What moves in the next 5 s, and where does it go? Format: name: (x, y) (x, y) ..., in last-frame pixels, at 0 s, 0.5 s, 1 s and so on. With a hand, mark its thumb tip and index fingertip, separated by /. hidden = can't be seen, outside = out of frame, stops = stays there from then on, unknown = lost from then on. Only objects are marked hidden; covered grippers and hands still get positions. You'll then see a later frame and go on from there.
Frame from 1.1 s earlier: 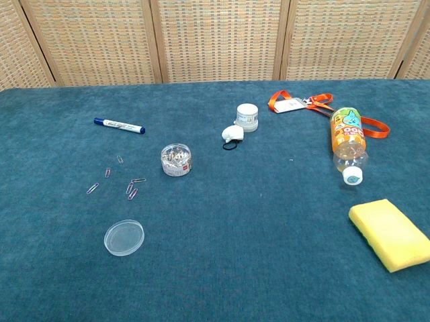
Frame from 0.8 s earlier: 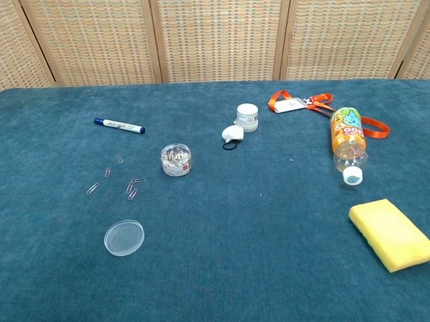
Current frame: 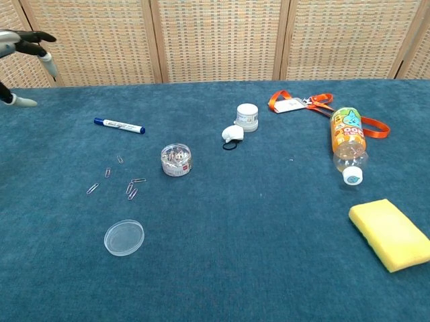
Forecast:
small silver paper clip: (120, 160) (120, 160) (120, 160) (120, 160) (120, 160) (114, 160) (110, 141) (146, 123) (163, 142) (173, 157) (173, 158)
left robot hand: (36, 104)/(54, 75) (94, 136)/(107, 125) (113, 157)/(123, 148) (114, 157)/(124, 148) (115, 163)/(123, 156) (116, 162)/(112, 159) (112, 143)/(109, 140) (148, 125)/(145, 121) (163, 144)/(168, 128) (170, 158)/(189, 123) (165, 144)/(193, 81)

